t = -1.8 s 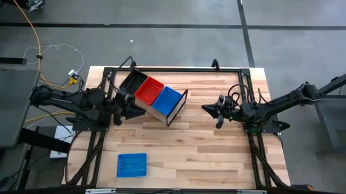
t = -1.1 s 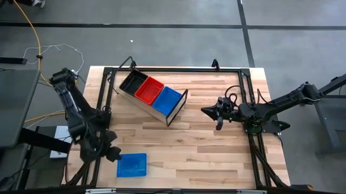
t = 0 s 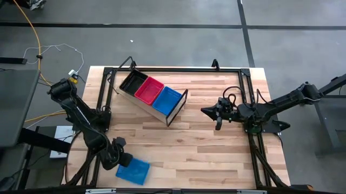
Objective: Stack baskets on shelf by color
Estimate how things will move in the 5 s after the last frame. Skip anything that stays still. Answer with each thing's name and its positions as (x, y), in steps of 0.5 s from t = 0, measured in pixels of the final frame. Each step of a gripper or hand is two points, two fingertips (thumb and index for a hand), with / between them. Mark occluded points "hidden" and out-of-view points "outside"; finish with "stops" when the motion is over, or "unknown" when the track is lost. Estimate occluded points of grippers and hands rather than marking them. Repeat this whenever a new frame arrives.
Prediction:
blue plastic basket: (133, 170) (142, 115) (152, 85) (158, 90) (163, 95) (167, 99) stops
robot's left gripper: (123, 161)/(124, 162) (132, 119)/(132, 119) (144, 92)/(144, 92) (156, 103)/(156, 103) (157, 106)/(157, 106) (158, 107)/(158, 107) (156, 108)/(157, 107) (156, 107)/(158, 105) (155, 105)/(157, 102) (149, 90)/(150, 92) (135, 90)/(135, 90)
robot's right gripper: (201, 109)/(201, 109) (201, 109)/(201, 109) (202, 106)/(202, 106) (201, 108)/(201, 108) (201, 109)/(201, 109) (201, 109)/(201, 109) (201, 108)/(201, 108) (201, 108)/(201, 108) (201, 108)/(201, 108) (202, 106)/(202, 106) (204, 103)/(204, 103)

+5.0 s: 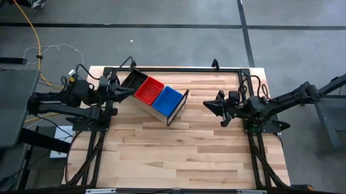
robot's left gripper: (135, 90)/(135, 90) (130, 102)/(130, 102) (123, 104)/(123, 104) (126, 105)/(126, 105) (135, 108)/(135, 108) stops
robot's right gripper: (204, 103)/(204, 103) (203, 101)/(203, 101) (203, 97)/(203, 97) (203, 97)/(203, 97) (203, 99)/(203, 99) (207, 108)/(207, 108) (233, 102)/(233, 102) (226, 108)/(226, 108) (219, 108)/(219, 108) stops

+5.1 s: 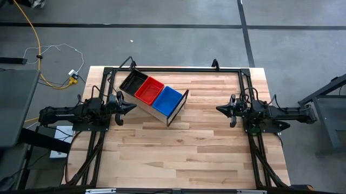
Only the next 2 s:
human hand: outside outside (4, 172)/(15, 177) (2, 178)/(12, 180) (1, 183)/(11, 183)

